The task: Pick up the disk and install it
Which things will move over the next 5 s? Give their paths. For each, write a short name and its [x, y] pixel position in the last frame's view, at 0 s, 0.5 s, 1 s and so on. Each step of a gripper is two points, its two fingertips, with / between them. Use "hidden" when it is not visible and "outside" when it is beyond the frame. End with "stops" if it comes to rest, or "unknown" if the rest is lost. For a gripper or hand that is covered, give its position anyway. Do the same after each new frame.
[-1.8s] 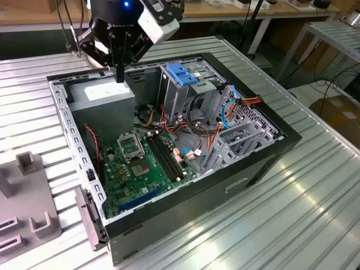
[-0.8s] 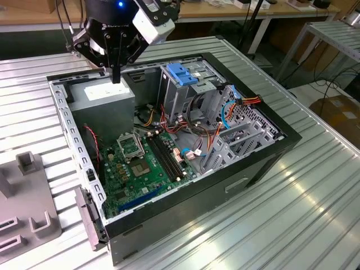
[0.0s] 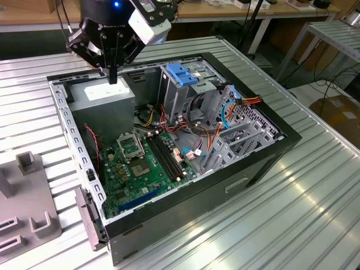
gripper: [115, 82]/[114, 82] [113, 82]/[113, 82] [111, 83]/[111, 83] [110, 83]/[109, 83] [108, 83]/[108, 84] [106, 84]/[106, 84] [104, 84]/[104, 84] [102, 85]/[101, 85] [98, 85]/[98, 85] [96, 86]/[95, 86] [92, 87]/[92, 87]

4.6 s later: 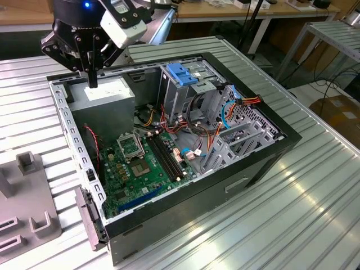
gripper: [95, 86]/[94, 86] [91, 87]/[91, 87] [84, 88]/[83, 88] [72, 90]/[72, 90] [63, 91]/[63, 91] [56, 93]/[56, 93] [49, 94]/[49, 94] [42, 95]/[42, 95] [31, 97]/[31, 97] [25, 98]/[25, 98] [15, 98]/[15, 98]

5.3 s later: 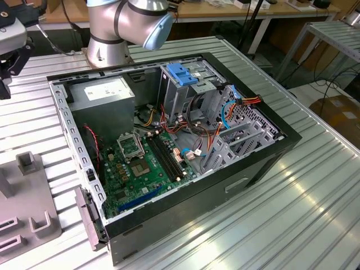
gripper: [9, 98]/[8, 98] [0, 100]/outside outside outside outside outside outside outside outside outside outside

